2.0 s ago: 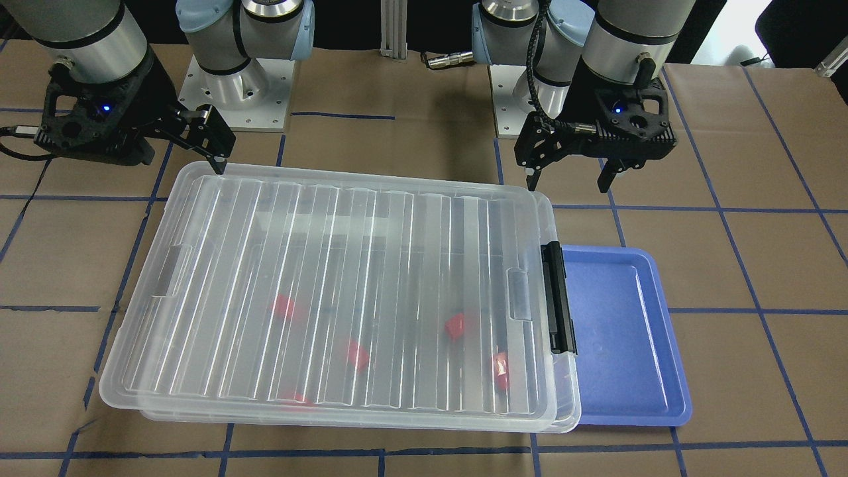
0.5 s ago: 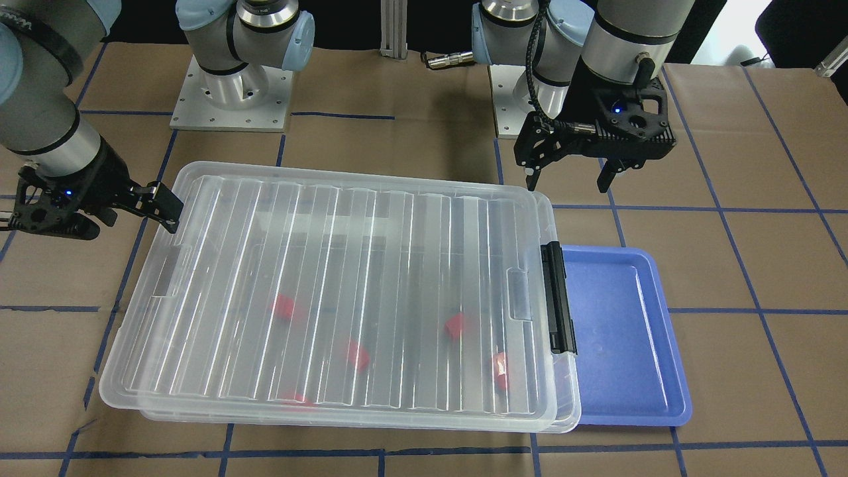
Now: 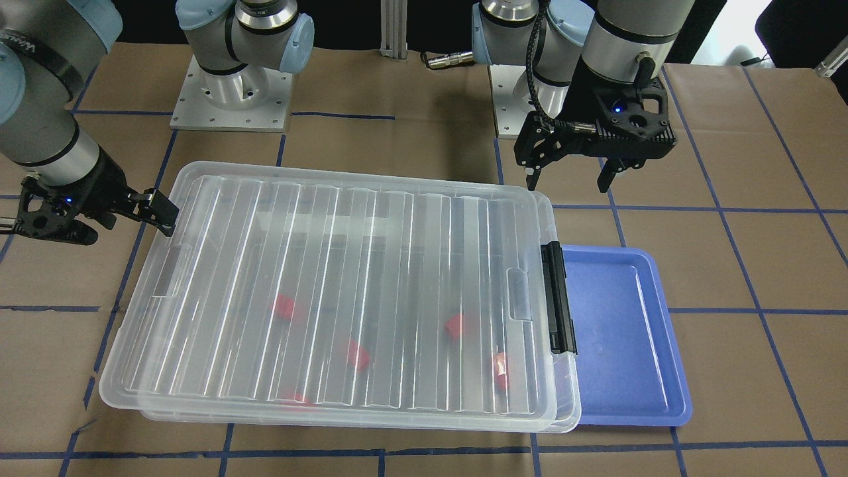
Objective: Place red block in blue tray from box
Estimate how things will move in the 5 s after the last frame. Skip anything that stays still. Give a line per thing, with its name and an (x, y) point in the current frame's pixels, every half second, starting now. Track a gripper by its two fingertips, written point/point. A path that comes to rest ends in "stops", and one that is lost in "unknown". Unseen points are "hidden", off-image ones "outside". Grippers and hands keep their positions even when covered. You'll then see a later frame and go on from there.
clear ribbed plastic lid: (337, 295) (299, 294) (252, 293) (206, 292) (198, 291) (193, 291) stops
robot's left gripper: (596, 190)/(531, 187) (597, 190)/(532, 188) (597, 190)/(532, 188) (596, 190)/(531, 188) (596, 197)/(531, 188) (582, 231)/(528, 196) (542, 268)/(511, 220) (506, 308)/(484, 258) (487, 340)/(466, 292) (472, 354)/(454, 309) (466, 353)/(454, 323)
robot's right gripper: (168, 230)/(114, 223) (135, 231)/(79, 229) (84, 238)/(22, 240) (40, 231)/outside (18, 223)/outside (25, 206)/outside (73, 181)/(10, 169) (144, 176)/(81, 161) (205, 175)/(141, 163) (211, 177)/(146, 165) (212, 177)/(146, 166)

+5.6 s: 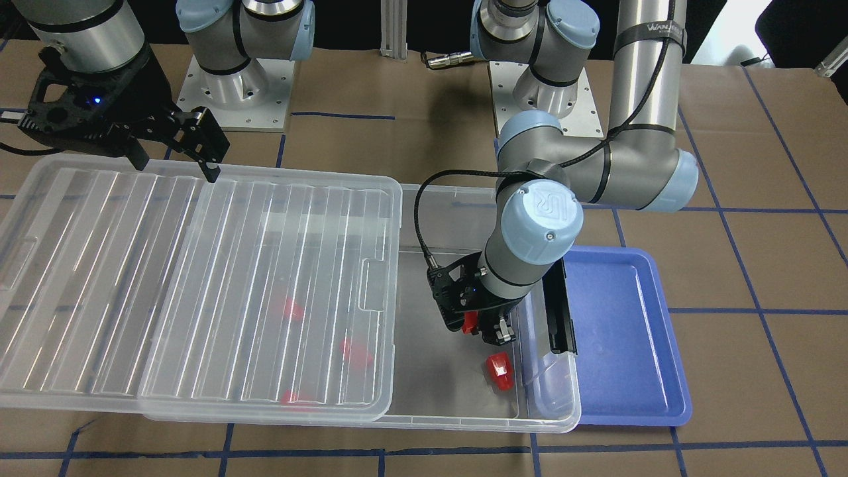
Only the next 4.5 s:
clear ribbed plastic lid: (188, 290) (188, 290) (188, 290) (188, 290) (203, 291) (226, 292) (250, 293) (284, 294) (318, 295) (334, 295)
red block: (473, 319) (548, 295) (590, 300) (615, 321) (621, 332) (616, 338) (611, 344) stops
robot's left gripper: (474, 330)/(467, 312) (542, 303)/(531, 284) (618, 309)/(608, 289) (629, 329)/(622, 310) (617, 350)/(612, 332) (624, 363)/(611, 319) (638, 328)/(616, 277) (646, 277)/(600, 231) (626, 234)/(565, 209) (598, 203)/(535, 201)
robot's right gripper: (212, 178)/(147, 167) (174, 185)/(106, 177) (69, 191)/outside outside outside (11, 239)/outside (70, 232)/(15, 230) (132, 226)/(78, 225) (147, 227)/(91, 225) (128, 206)/(61, 201)

